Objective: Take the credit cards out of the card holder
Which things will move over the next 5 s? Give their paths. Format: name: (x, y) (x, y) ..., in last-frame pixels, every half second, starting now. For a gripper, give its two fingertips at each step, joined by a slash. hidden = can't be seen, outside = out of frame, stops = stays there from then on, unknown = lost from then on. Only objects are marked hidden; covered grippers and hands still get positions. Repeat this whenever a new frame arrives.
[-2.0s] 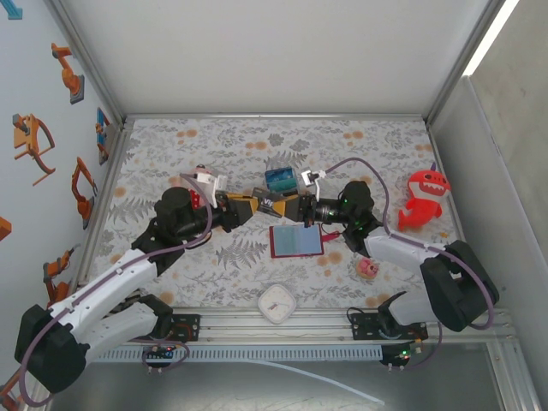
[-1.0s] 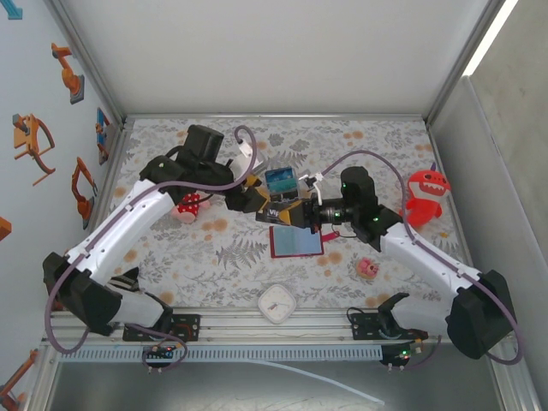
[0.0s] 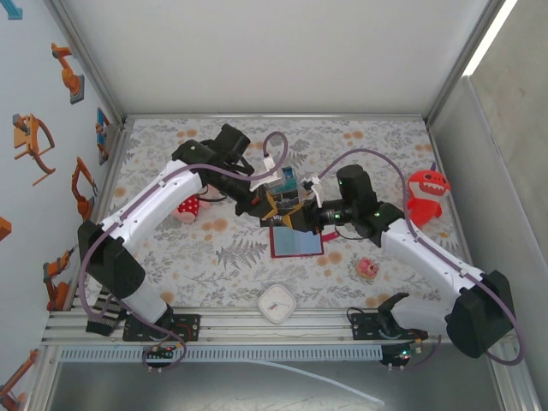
black VIP card: (276, 218) (271, 193) (278, 181) (283, 184) (283, 188) (283, 191) (283, 195) stops
robot's left gripper: (276, 212)/(276, 212) (270, 188)/(270, 188) (279, 179)/(279, 179) (284, 182)/(284, 182) (286, 186)/(286, 186) (287, 186)/(287, 186) (286, 191)/(286, 191) (284, 188)/(286, 193) (262, 184)/(270, 195) (221, 191)/(248, 201) (202, 196)/(231, 198)
robot's right gripper: (283, 219)/(285, 216) (300, 205)/(320, 197) (319, 201)/(350, 198) (324, 202)/(355, 201) (324, 202)/(356, 201) (325, 201)/(356, 200) (324, 202)/(355, 202) (321, 204)/(348, 204) (311, 215)/(333, 214) (285, 235)/(298, 231) (275, 240)/(286, 236)

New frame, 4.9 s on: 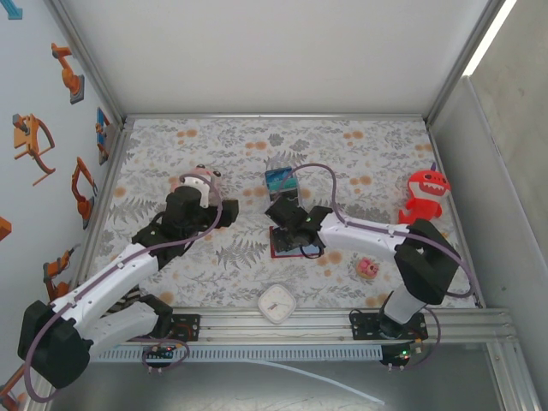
robot's left gripper: (204, 196)/(233, 199) (203, 199)/(233, 200) (205, 201)/(235, 203) (206, 201)/(235, 202) (205, 199)/(234, 201) (199, 194)/(228, 194) (197, 193)/(227, 192) (198, 195)/(228, 196) (223, 210)/(252, 217) (242, 228)/(268, 238) (251, 223)/(277, 234)
robot's right gripper: (277, 240)/(288, 236) (276, 245)/(287, 241) (273, 248)/(289, 242) (274, 248)/(286, 243) (279, 244)/(288, 241) (292, 237)/(301, 234) (309, 237)/(319, 235) (316, 235)/(323, 234) (302, 230)/(306, 230) (292, 235)/(297, 235) (288, 234)/(292, 235)

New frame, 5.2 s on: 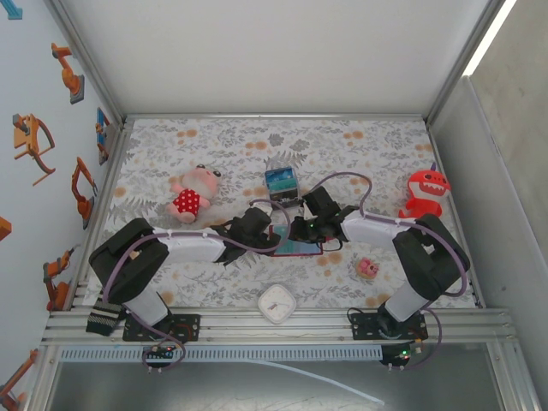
teal credit card: (283, 240) (284, 239) (284, 239) (285, 239) (286, 238) (289, 236) (290, 235) (291, 234) (292, 234) (294, 233) (301, 230)
robot's left gripper: (250, 225)/(276, 236) (251, 224)/(277, 235) (249, 224)/(275, 236) (248, 225)/(274, 236) (248, 225)/(274, 237) (247, 225)/(273, 237) (250, 223)/(275, 236) (257, 219)/(283, 232) (258, 220)/(283, 233) (258, 220)/(283, 233) (255, 209)/(282, 222)
robot's right gripper: (289, 235)/(293, 235) (291, 238)/(294, 239) (289, 237)/(292, 238) (287, 236)/(289, 237) (291, 236)/(291, 237) (299, 234)/(299, 234) (301, 233)/(301, 233) (301, 232)/(301, 232) (296, 231)/(299, 232) (296, 231)/(296, 232) (307, 228)/(307, 228)

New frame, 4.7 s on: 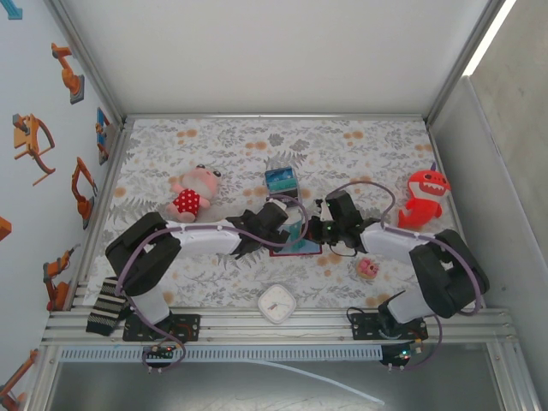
teal credit card: (295, 233) (306, 228) (295, 226) (287, 221) (284, 224) (282, 225) (279, 222) (283, 216) stops
robot's left gripper: (257, 219)/(283, 232) (252, 199)/(280, 211) (242, 188)/(270, 200) (262, 197)/(279, 217) (272, 212)/(277, 222) (278, 223)/(278, 223) (275, 220)/(275, 220) (275, 215)/(275, 215) (274, 212)/(275, 213) (271, 200)/(277, 217) (274, 196)/(278, 214)
robot's right gripper: (300, 232)/(300, 232) (309, 224)/(309, 224) (297, 221)/(297, 221) (287, 217)/(287, 217) (284, 222)/(284, 222) (284, 224)/(287, 218) (282, 223)/(291, 210) (284, 223)/(291, 212) (289, 217)/(289, 216) (289, 217)/(290, 217) (291, 221)/(291, 221)

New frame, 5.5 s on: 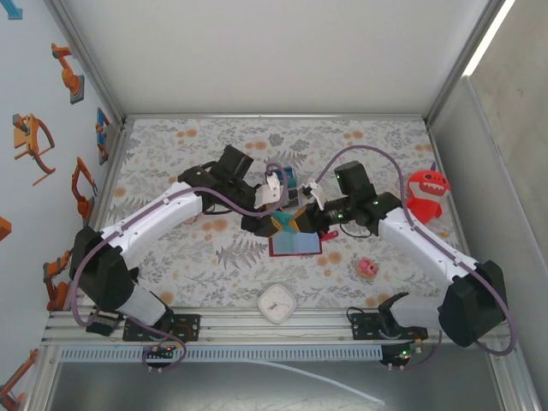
teal credit card: (283, 221) (281, 224) (277, 215) (278, 192) (281, 180) stops
robot's left gripper: (282, 213)/(282, 229) (282, 220)/(282, 222) (280, 221)/(280, 221) (275, 186)/(275, 186) (286, 174)/(286, 174) (285, 178)/(285, 178) (284, 181)/(286, 186) (281, 176)/(284, 185) (255, 177)/(274, 202) (199, 173)/(232, 183) (187, 176)/(221, 183)
robot's right gripper: (289, 223)/(289, 223) (286, 226)/(286, 226) (286, 227)/(292, 216) (295, 221)/(309, 210) (309, 209)/(330, 201) (311, 208)/(332, 201) (309, 208)/(329, 201) (313, 210)/(324, 208) (299, 231)/(308, 229) (277, 237)/(287, 233) (268, 244)/(284, 238)

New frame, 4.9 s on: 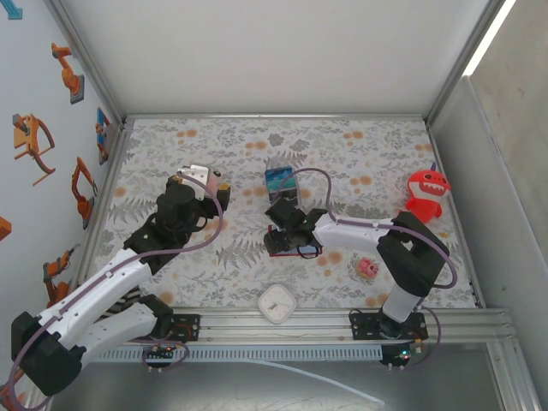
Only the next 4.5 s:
robot's left gripper: (188, 176)/(222, 182) (188, 176)/(222, 182) (188, 176)/(222, 182) (191, 174)/(225, 180) (190, 174)/(224, 180) (190, 173)/(224, 180) (192, 173)/(225, 181) (193, 173)/(227, 182) (202, 176)/(234, 184) (203, 176)/(235, 185)
robot's right gripper: (270, 244)/(285, 238) (271, 245)/(285, 239) (276, 242)/(285, 238) (273, 244)/(286, 239) (273, 245)/(286, 240) (279, 242)/(286, 239) (291, 236)/(301, 232) (297, 238)/(306, 235) (284, 245)/(299, 238) (281, 245)/(296, 238)

